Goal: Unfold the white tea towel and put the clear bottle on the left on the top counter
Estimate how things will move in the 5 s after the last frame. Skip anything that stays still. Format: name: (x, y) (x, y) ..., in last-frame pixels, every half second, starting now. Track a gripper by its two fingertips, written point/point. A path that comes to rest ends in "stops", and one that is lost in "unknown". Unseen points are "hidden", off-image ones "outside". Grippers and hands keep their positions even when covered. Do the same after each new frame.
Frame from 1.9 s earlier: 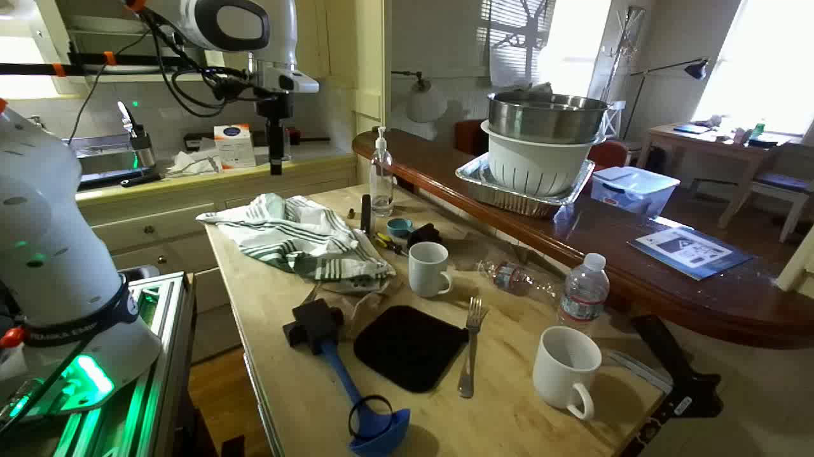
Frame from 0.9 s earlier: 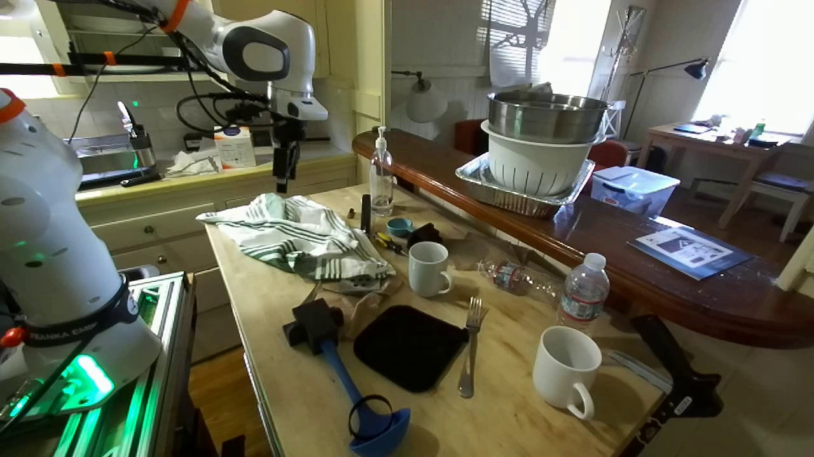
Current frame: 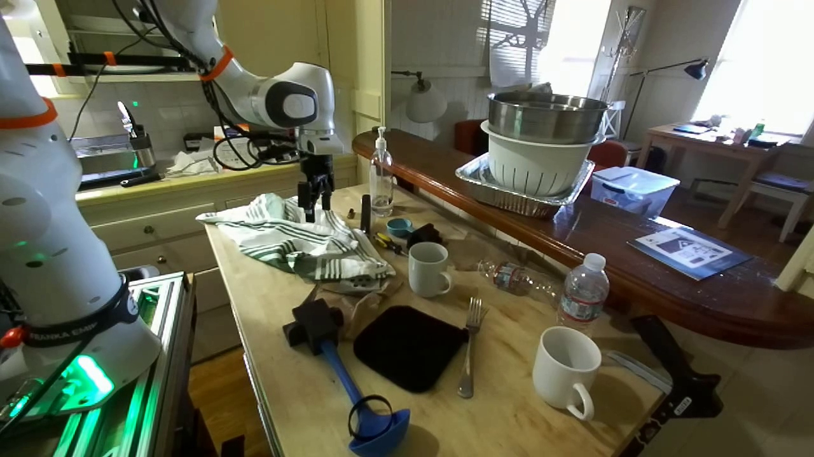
white tea towel with green stripes: (298, 239) (298, 239) (298, 239) (298, 239) (297, 240) (296, 241) (295, 242) (290, 251) (286, 258) stops
gripper: (312, 222)/(326, 210) (317, 227)/(332, 215) (321, 239)/(335, 227) (323, 239)/(331, 232) (326, 236)/(327, 235) (298, 232)/(299, 231) (252, 219)/(253, 218) (202, 209)/(223, 210) (253, 204)/(284, 193) (284, 236)/(300, 218) (303, 240)/(308, 225)

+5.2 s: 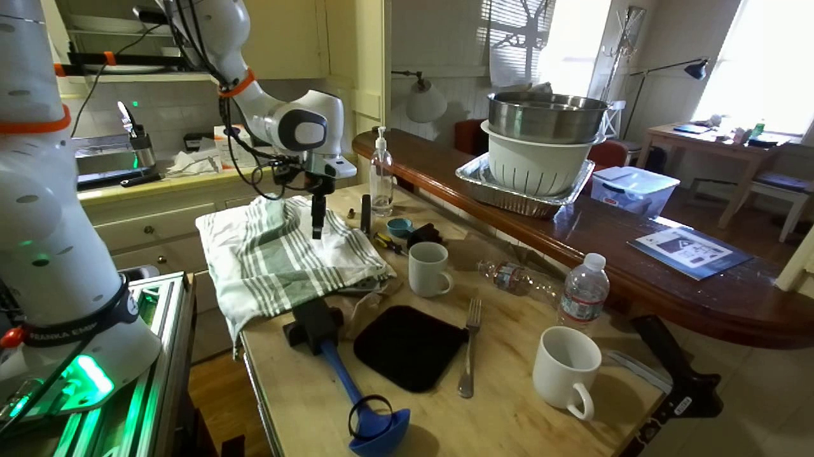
white tea towel with green stripes: (286, 258) (287, 258) (287, 258) (291, 257) (297, 256) stops
gripper: (317, 238)/(317, 225) (320, 238)/(320, 225) (338, 244)/(333, 229) (349, 241)/(340, 228) (366, 239)/(355, 226) (376, 238)/(364, 225) (374, 235)/(361, 223) (355, 227)/(346, 215) (348, 202)/(339, 190) (356, 172)/(340, 167) (367, 153)/(348, 151)

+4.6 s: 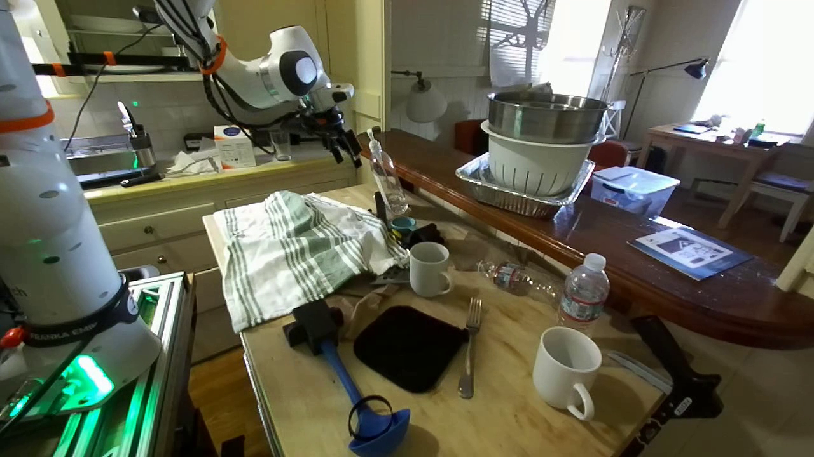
gripper: (359, 166)/(341, 162) (367, 153)/(348, 151) (371, 146)/(348, 146) (383, 143)/(357, 146) (381, 141)/(356, 147) (379, 141)/(360, 146) (378, 142)/(360, 147) (375, 143)/(366, 146) (379, 142)/(362, 147) (381, 142)/(365, 147) (385, 141)/(368, 147)

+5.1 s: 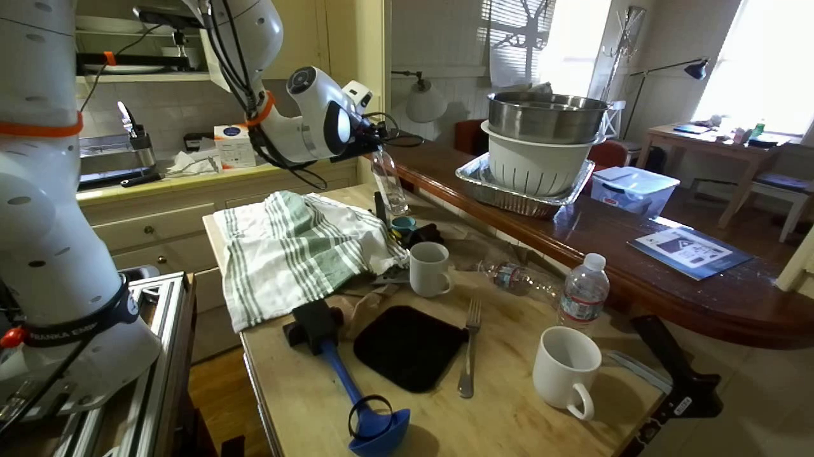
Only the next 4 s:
clear pump bottle: (387, 179) (386, 173) (373, 155) (375, 140) (377, 125) (380, 112) (394, 114) (400, 117) (401, 118)
gripper: (384, 143)/(370, 147) (381, 139)/(372, 142) (371, 119)/(362, 121) (358, 96)/(349, 95) (373, 60)/(364, 59) (392, 77)/(383, 77) (407, 81)/(398, 81) (411, 85)/(401, 85) (412, 77)/(390, 77)

